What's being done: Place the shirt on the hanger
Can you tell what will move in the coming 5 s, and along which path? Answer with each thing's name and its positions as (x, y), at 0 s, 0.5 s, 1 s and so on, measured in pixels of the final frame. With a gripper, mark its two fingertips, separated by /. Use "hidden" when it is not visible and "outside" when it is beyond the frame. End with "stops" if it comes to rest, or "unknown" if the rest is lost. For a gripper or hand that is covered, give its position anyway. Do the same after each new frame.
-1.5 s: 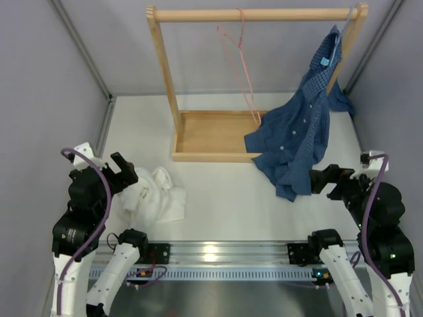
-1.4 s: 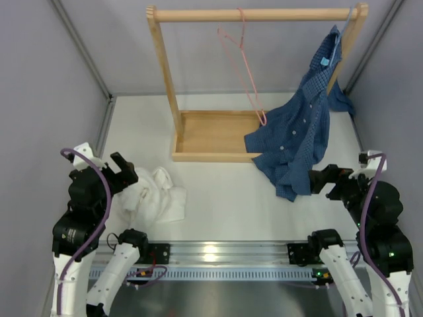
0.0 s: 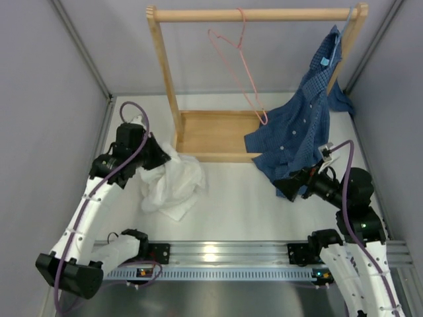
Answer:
white shirt: (172, 182) (188, 198) (204, 214) (209, 210) (209, 196) (208, 194) (206, 196) (194, 200) (195, 197) (210, 150) (226, 180)
robot's left gripper: (169, 159)/(169, 159) (216, 193)/(216, 193) (218, 194)/(218, 194) (198, 183)/(216, 186) (209, 185)/(229, 198) (203, 188)/(216, 195) (198, 181)/(198, 181) (190, 178)/(190, 178) (181, 177)/(181, 177) (180, 107)/(180, 107) (206, 182)/(212, 184)
robot's right gripper: (273, 181)/(289, 173) (266, 193)/(273, 179) (236, 219)/(247, 208) (225, 209)/(226, 208) (217, 178)/(218, 177) (216, 180)/(217, 179) (217, 178)/(234, 171) (220, 193)/(228, 173) (215, 182)/(215, 181) (251, 105)/(251, 105) (266, 191)/(266, 191)

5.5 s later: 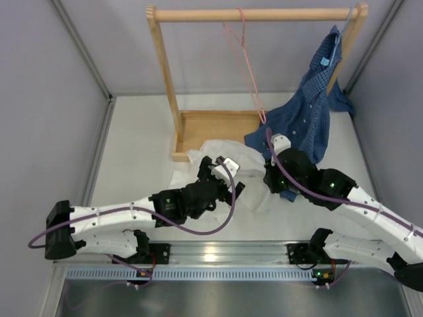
white shirt: (225, 180) (225, 180) (222, 158) (230, 187) stops
pink hanger: (245, 64) (233, 66) (242, 63) (234, 65) (236, 64) (238, 65) (236, 66) (238, 66) (239, 65) (240, 65) (234, 65)
robot's left gripper: (219, 167)/(240, 184) (225, 169)/(225, 169) (216, 109)/(216, 109) (216, 183)/(216, 183) (216, 190)/(216, 190) (212, 187)/(223, 192) (214, 192)/(215, 193) (214, 185)/(214, 185) (216, 190)/(216, 190) stops
robot's right gripper: (265, 179)/(265, 179) (267, 174)/(267, 174) (264, 124)/(265, 124) (261, 179)/(263, 178) (245, 195)/(259, 185) (250, 183)/(251, 183) (249, 173)/(249, 173) (240, 145)/(257, 138) (240, 95)/(254, 91) (247, 97)/(249, 96) (245, 95)/(247, 95)

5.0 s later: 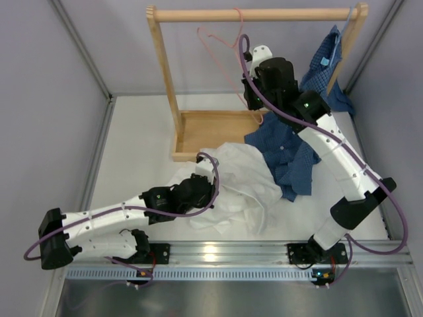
white shirt: (231, 187) (231, 187) (231, 187) (228, 188) (225, 188) (225, 187) (220, 184) (215, 181) (214, 175) (216, 168) (216, 168)
pink hanger: (233, 65) (239, 64) (245, 61) (262, 120) (272, 177) (270, 183) (257, 177) (244, 171) (237, 164) (241, 156) (243, 155)
robot's left gripper: (217, 192)/(217, 192) (218, 191)/(218, 191) (214, 183)/(214, 183) (214, 165)/(214, 165) (216, 162)/(216, 162) (223, 164)/(223, 164) (244, 174)/(244, 174) (241, 165)/(241, 165) (257, 178)/(257, 178) (257, 166)/(257, 166) (219, 120)/(239, 149)
robot's right gripper: (245, 95)/(247, 95) (249, 89)/(250, 89) (253, 82)/(254, 82) (280, 147)/(280, 146) (292, 203)/(292, 203) (286, 201)/(286, 201) (265, 195)/(266, 195) (263, 187)/(263, 186) (254, 185)/(254, 185) (258, 181)/(258, 181) (262, 180)/(262, 180)

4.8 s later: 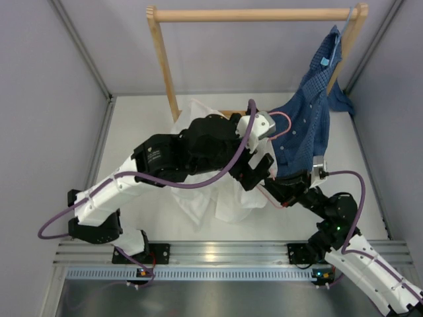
white shirt: (217, 163) (216, 173) (215, 180) (213, 183) (210, 183) (202, 182) (198, 183) (197, 185) (197, 187) (194, 187) (191, 191)
pink hanger: (247, 151) (240, 161) (235, 169) (231, 173) (225, 170) (216, 163) (210, 157) (209, 156) (205, 159) (200, 163) (198, 167)
robot's left gripper: (248, 146)/(268, 173) (228, 97)/(242, 127) (246, 142)/(242, 163) (249, 161)/(244, 172) (246, 169)/(246, 169) (234, 152)/(234, 153) (228, 143)/(228, 144) (223, 145)/(223, 145) (204, 150)/(204, 151) (196, 152)/(196, 153) (192, 157)/(193, 158)
robot's right gripper: (260, 179)/(260, 178) (261, 185)/(261, 185) (259, 193)/(259, 193) (256, 195)/(256, 195) (253, 195)/(253, 195) (270, 198)/(277, 184) (252, 192)/(257, 186) (258, 174)/(258, 174) (267, 149)/(267, 149) (260, 147)/(260, 147) (273, 138)/(273, 138)

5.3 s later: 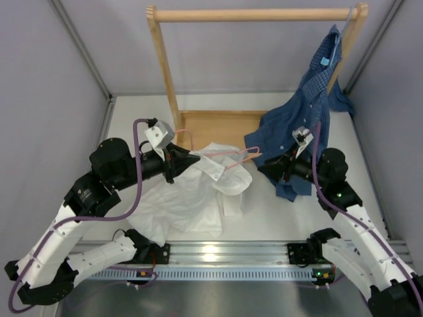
white shirt: (190, 195) (191, 195) (192, 194) (196, 189) (199, 186) (208, 177) (213, 192) (221, 215) (225, 212) (233, 205) (237, 201)
pink hanger: (199, 167) (202, 167) (202, 166) (197, 169) (198, 161) (214, 146) (216, 174) (228, 192) (236, 188) (250, 184) (258, 182)
robot's left gripper: (198, 155)/(199, 156) (202, 156)/(202, 156) (202, 153)/(202, 154) (194, 161)/(195, 161) (196, 151)/(197, 152) (218, 132)/(218, 132) (227, 166)/(227, 166) (236, 187)/(235, 187) (234, 156)/(236, 183) (164, 152)/(186, 163) (185, 155)/(185, 155)
robot's right gripper: (259, 166)/(264, 161) (248, 185)/(251, 178) (247, 175)/(247, 174) (264, 144)/(264, 144) (258, 153)/(258, 153) (221, 184)/(222, 182) (275, 183)/(283, 162) (224, 171)/(228, 156) (233, 165)/(234, 164) (261, 155)/(261, 154) (275, 154)/(275, 154)

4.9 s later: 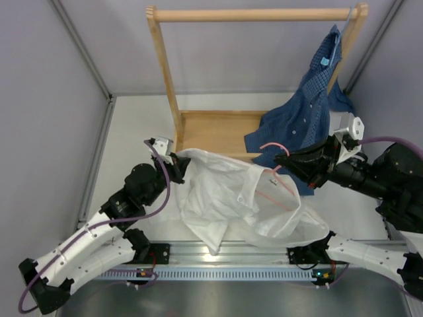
white shirt: (238, 201) (234, 196) (232, 195) (231, 204) (230, 207) (228, 209) (226, 208) (226, 207) (228, 199) (244, 154) (256, 137)
pink hanger: (258, 183) (257, 175) (255, 173) (252, 187) (251, 194) (248, 199) (243, 200) (243, 199) (246, 179) (265, 99) (266, 73)
robot's left gripper: (189, 158)/(189, 158) (168, 152)/(168, 152) (148, 141)/(174, 138) (237, 147)/(240, 175) (245, 173)/(241, 187) (240, 186)/(240, 187) (232, 189)/(231, 189) (231, 189)/(231, 190) (223, 143)/(231, 170) (119, 129)/(147, 135) (124, 168)/(150, 167)
robot's right gripper: (273, 157)/(274, 156) (276, 150)/(277, 150) (270, 147)/(270, 146) (266, 164)/(266, 163) (264, 169)/(265, 168) (269, 180)/(278, 159) (281, 220)/(284, 199) (268, 207)/(269, 205) (272, 188)/(272, 187) (282, 123)/(283, 122) (267, 93)/(268, 92)

